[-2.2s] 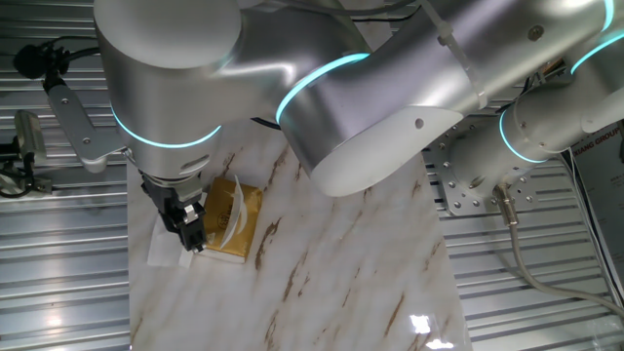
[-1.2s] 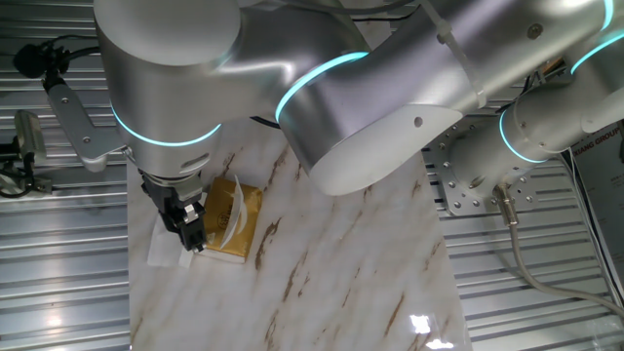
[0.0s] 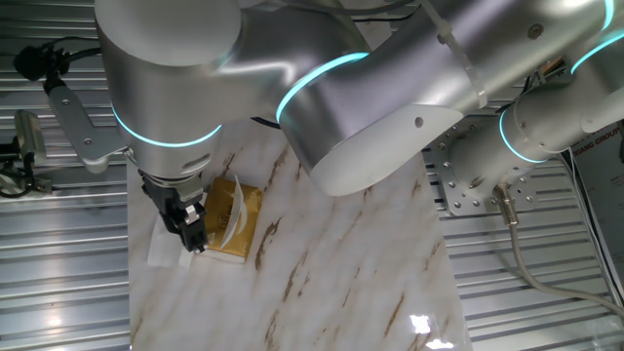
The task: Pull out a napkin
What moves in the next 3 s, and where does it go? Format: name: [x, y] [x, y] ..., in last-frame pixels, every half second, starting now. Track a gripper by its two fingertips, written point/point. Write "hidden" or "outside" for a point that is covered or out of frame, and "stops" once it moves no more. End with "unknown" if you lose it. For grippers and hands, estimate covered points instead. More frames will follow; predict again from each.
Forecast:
gripper: [187, 239]/[155, 188] [189, 243]/[155, 192] [191, 247]/[157, 197] [192, 249]/[158, 199] [192, 249]/[159, 199] [194, 249]/[160, 199] [200, 252]/[166, 202]

